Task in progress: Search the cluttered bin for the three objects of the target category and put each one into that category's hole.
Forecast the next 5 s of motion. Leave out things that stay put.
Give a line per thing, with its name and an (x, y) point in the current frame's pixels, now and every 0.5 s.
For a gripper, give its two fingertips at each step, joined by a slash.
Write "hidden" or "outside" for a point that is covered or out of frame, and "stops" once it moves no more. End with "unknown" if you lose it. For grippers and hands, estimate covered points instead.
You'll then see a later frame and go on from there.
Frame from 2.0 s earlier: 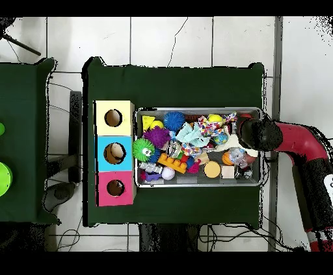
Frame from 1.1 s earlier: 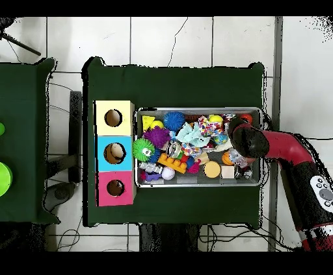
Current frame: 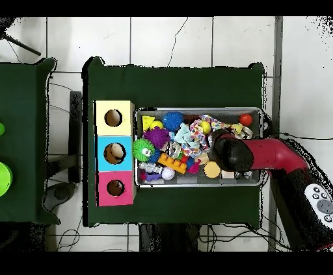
polka dot cloth: (201, 135) (197, 143) (194, 151) (191, 158) (190, 160) stops
cream cloth: (224, 143) (219, 150) (214, 158) (209, 166) (207, 169) stops
pale yellow toy animal: (236, 127) (231, 122) (231, 121) (231, 121) (231, 121) (231, 121) (231, 121) (231, 121) (231, 121) hidden (231, 121)
yellow ball: (204, 127) (198, 133) (204, 130) (214, 122) (216, 120) (216, 120) (216, 120) (216, 120) (216, 120) hidden (216, 120)
gripper: (221, 126)/(221, 126) (202, 141)/(202, 141) (189, 155)/(189, 155) (183, 165)/(183, 165) (167, 174)/(177, 173) (169, 174)/(178, 174) (182, 184)/(192, 184) (202, 175)/(213, 175) (216, 155)/(227, 155) (213, 133)/(223, 133) (214, 113)/(225, 113)

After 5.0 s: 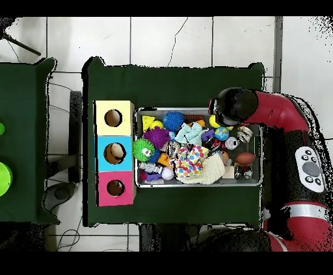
yellow ball: (216, 120) (216, 120) (216, 120) (216, 120) (216, 120) (216, 120) (214, 120) (209, 120) (206, 118) (216, 121) (218, 121)
globe ball: (222, 134) (222, 134) (222, 134) (222, 134) (221, 134) (221, 134) (220, 133) (215, 133) (210, 132) (220, 135) (222, 135)
red and silver soda can: (229, 143) (229, 143) (229, 143) (229, 143) (229, 143) (228, 144) (227, 144) (223, 143) (223, 142) (234, 143) (236, 144)
crushed silver can: (245, 134) (245, 134) (245, 134) (245, 134) (243, 133) (240, 131) (240, 131) (237, 130) hidden (242, 134) (242, 134)
gripper: (218, 108)/(228, 109) (228, 108)/(238, 110) (246, 122)/(256, 125) (249, 133)/(259, 135) (240, 138)/(250, 140) (231, 141)/(240, 142) (231, 139)/(240, 141) (228, 134)/(238, 136) (223, 129)/(234, 129) (223, 119)/(233, 119) (220, 119)/(230, 119)

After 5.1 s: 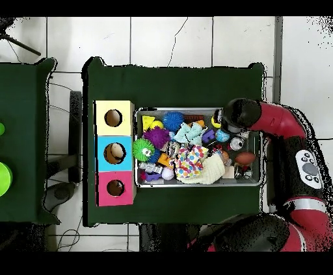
pale yellow toy animal: hidden hidden (234, 123) (233, 123) (233, 123) (231, 123) (226, 124) stops
globe ball: (222, 135) (222, 135) (223, 135) (223, 135) (223, 135) (222, 136) (221, 139) (221, 140) (221, 140) (220, 145) hidden
gripper: (220, 118)/(229, 119) (226, 117)/(236, 119) (239, 122)/(248, 124) (240, 124)/(249, 126) (239, 124)/(248, 126) (235, 125)/(244, 127) (220, 131)/(229, 133) (223, 133)/(225, 133) (224, 133)/(224, 133) (223, 136)/(223, 136) (225, 136)/(225, 136)

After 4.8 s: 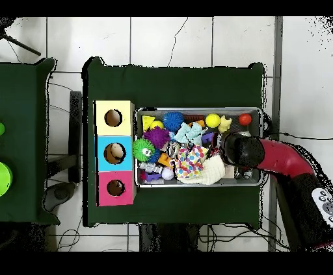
pale yellow toy animal: (225, 124) (225, 124) (225, 123) (225, 123) (225, 123) (225, 123) (225, 124) (222, 125) (220, 126) (218, 126) hidden
gripper: (223, 137)/(223, 137) (225, 136)/(225, 136) (223, 135)/(223, 135) (223, 131)/(223, 131) (225, 125)/(231, 126) (228, 121)/(237, 122) (225, 115)/(234, 116) (222, 118)/(227, 118) (220, 119)/(221, 119) stops

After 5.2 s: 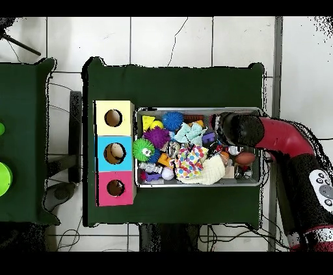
gripper: (221, 119)/(222, 119) (209, 132)/(209, 132) (190, 151)/(190, 151) (183, 168)/(183, 168) (175, 182)/(176, 183) (163, 190)/(163, 190) (154, 193)/(154, 193) (149, 194)/(149, 195) (149, 193)/(149, 193) (147, 189)/(147, 190) (147, 177)/(147, 177)

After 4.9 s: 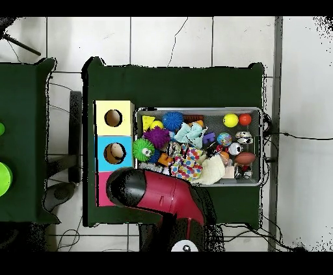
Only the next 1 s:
gripper: (147, 180)/(147, 180) (147, 168)/(147, 168) (142, 157)/(142, 158)

